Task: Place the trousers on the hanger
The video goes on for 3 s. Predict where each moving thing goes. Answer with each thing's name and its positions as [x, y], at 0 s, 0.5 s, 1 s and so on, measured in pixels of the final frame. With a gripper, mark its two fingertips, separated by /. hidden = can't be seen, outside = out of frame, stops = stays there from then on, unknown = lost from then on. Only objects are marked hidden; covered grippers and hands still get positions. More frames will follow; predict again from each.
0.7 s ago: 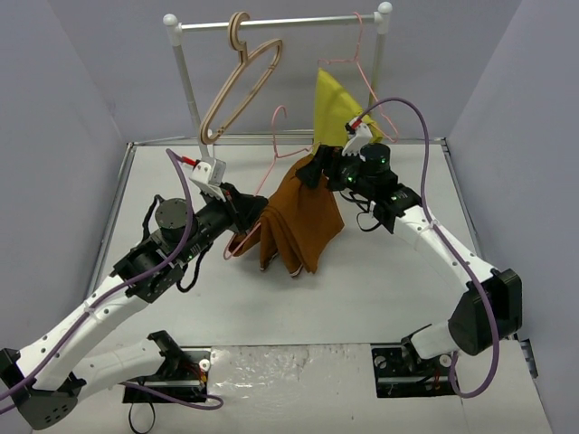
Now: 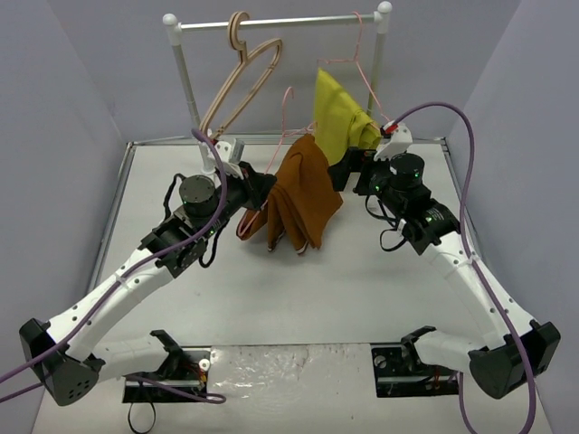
brown trousers: [297, 194] [297, 123] [300, 107] [288, 120] [278, 129] stops
pink wire hanger: [278, 164] [279, 90] [283, 71] [279, 84] [283, 88] [288, 89] [282, 89]
pink wire hanger: [358, 81] [360, 80] [363, 80] [344, 83] [336, 81] [342, 81] [343, 83]
left gripper: [270, 176]/[275, 181] [272, 110]/[278, 114] [279, 86]/[284, 90] [278, 95]/[284, 99] [206, 118]/[230, 130] [148, 207]/[166, 214] [136, 228]/[151, 233]
right gripper: [329, 170]/[337, 190] [345, 179]/[351, 201] [356, 188]/[362, 211] [361, 190]/[365, 214] [392, 182]/[390, 209] [423, 182]/[414, 212] [422, 186]/[413, 215]

